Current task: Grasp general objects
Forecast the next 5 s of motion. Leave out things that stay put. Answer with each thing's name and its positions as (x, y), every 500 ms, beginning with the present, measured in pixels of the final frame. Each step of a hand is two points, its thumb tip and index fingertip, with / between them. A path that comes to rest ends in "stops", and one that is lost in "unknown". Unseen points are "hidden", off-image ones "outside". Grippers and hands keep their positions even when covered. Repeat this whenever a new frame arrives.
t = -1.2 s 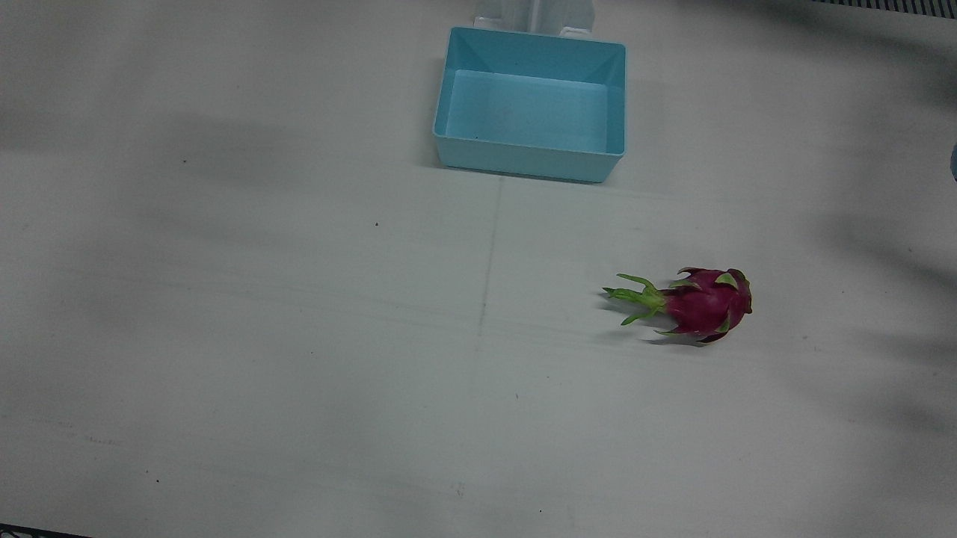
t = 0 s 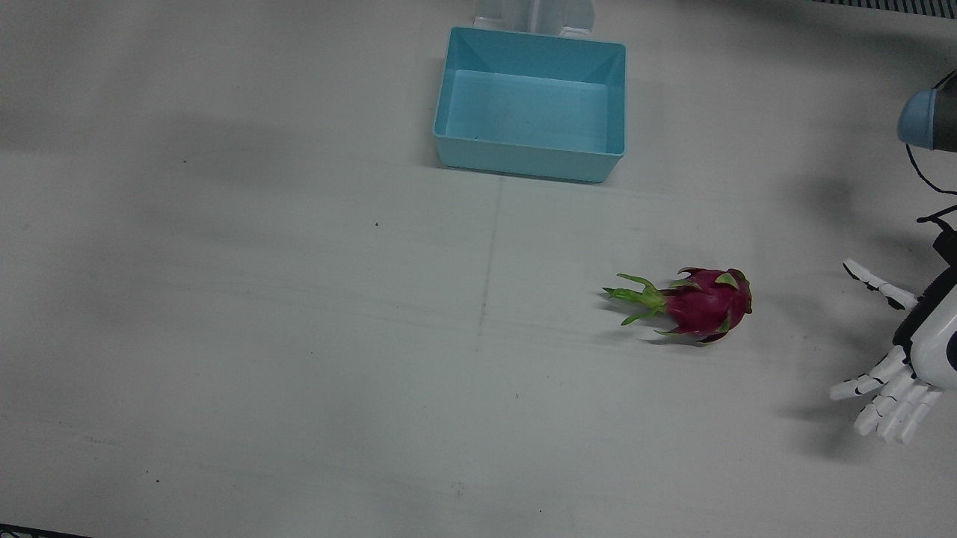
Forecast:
white five-fingered robot hand: (846, 265)/(833, 393) (830, 259)/(815, 384) (814, 254)/(797, 374) (789, 245)/(771, 362) (719, 216)/(706, 341) (715, 223)/(712, 353) (716, 231)/(722, 364) (706, 238)/(712, 361) (691, 244)/(693, 352) (684, 251)/(682, 344) (695, 260)/(689, 338)

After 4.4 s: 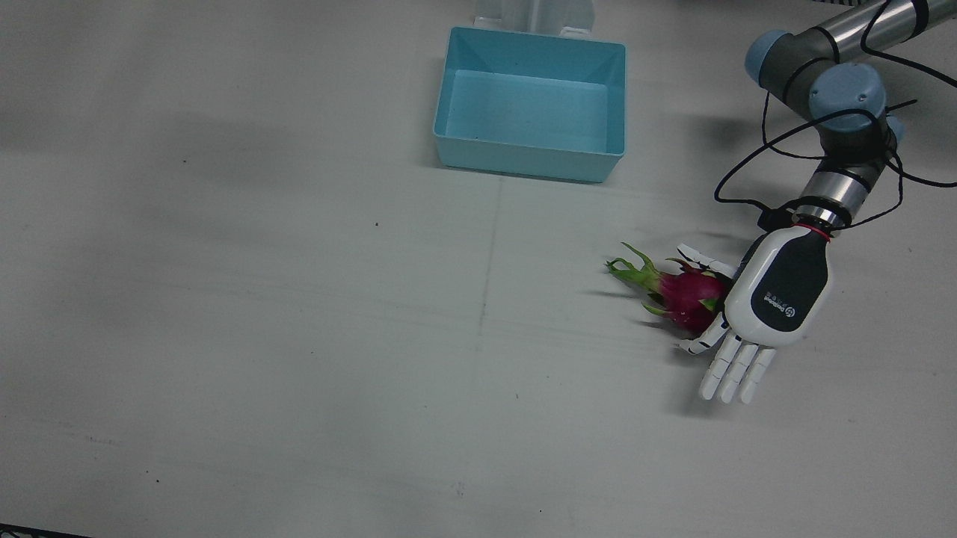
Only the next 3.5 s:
pink dragon fruit: (688, 294) (690, 294) (686, 286) (660, 241) (638, 189) (618, 135) (596, 105) (572, 83)
white five-fingered robot hand: (680, 248)/(680, 345) (692, 257)/(687, 339) (698, 257)/(686, 327) (676, 215)/(648, 284) (662, 166)/(616, 235) (651, 114)/(587, 185) (629, 76)/(559, 151) (604, 43)/(533, 122)

